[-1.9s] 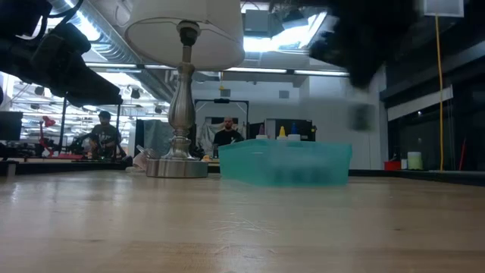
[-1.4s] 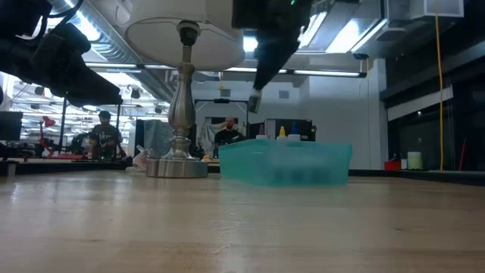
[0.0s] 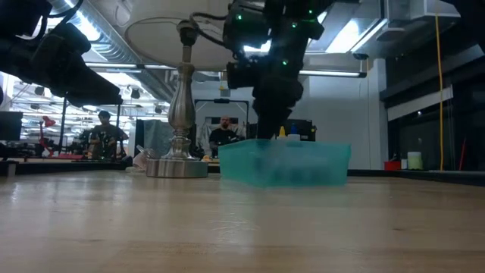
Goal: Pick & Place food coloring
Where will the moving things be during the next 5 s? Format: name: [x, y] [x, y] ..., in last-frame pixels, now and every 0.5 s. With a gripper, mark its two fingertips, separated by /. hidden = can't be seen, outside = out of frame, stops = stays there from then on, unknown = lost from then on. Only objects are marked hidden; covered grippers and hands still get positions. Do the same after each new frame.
small dark bottle with gray cap: [261, 163] [265, 168] [268, 173] stops
robot's right gripper: [260, 149]/[260, 149] [268, 153]/[267, 152] [284, 114]/[283, 116] [415, 78]/[403, 91] outside outside outside outside outside [450, 47]/[427, 55] [308, 95]/[305, 95]

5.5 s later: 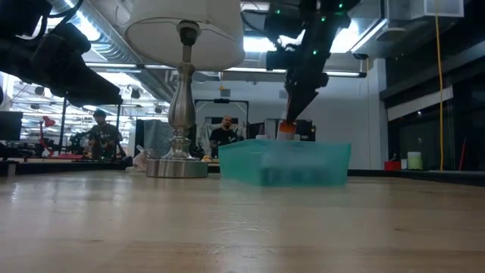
orange food coloring bottle: [286, 135] [282, 152] stops
robot's right gripper: [289, 122]/[288, 121] [284, 134]/[283, 133] [284, 122]/[284, 119] [308, 84]/[300, 86] [448, 92]/[407, 109] outside outside outside outside outside outside

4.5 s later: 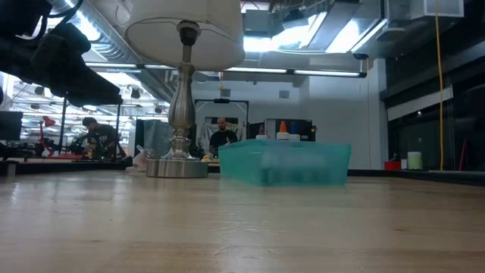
pink food coloring bottle: hidden hidden hidden hidden hidden hidden hidden hidden hidden [436, 137] [365, 110]
robot's right gripper: outside outside outside outside [481, 147]/outside [476, 188]/outside [469, 187]/outside [478, 200]/outside [478, 194]/outside [395, 135]/[406, 139] [311, 68]/[316, 73]

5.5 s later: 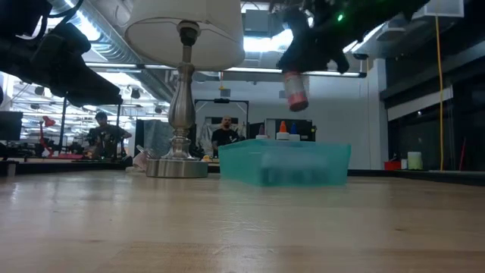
pink food coloring bottle: [294, 83] [271, 111] [262, 150] stops
robot's right gripper: [278, 67]/[285, 72] [259, 97]/[266, 100] [247, 134]/[255, 136] [238, 132]/[250, 136] [241, 91]/[252, 97] [278, 48]/[286, 57] [331, 61]/[332, 72] [353, 79]/[353, 87] [361, 77]/[361, 79] [365, 95]/[365, 95] [366, 88]/[366, 88]

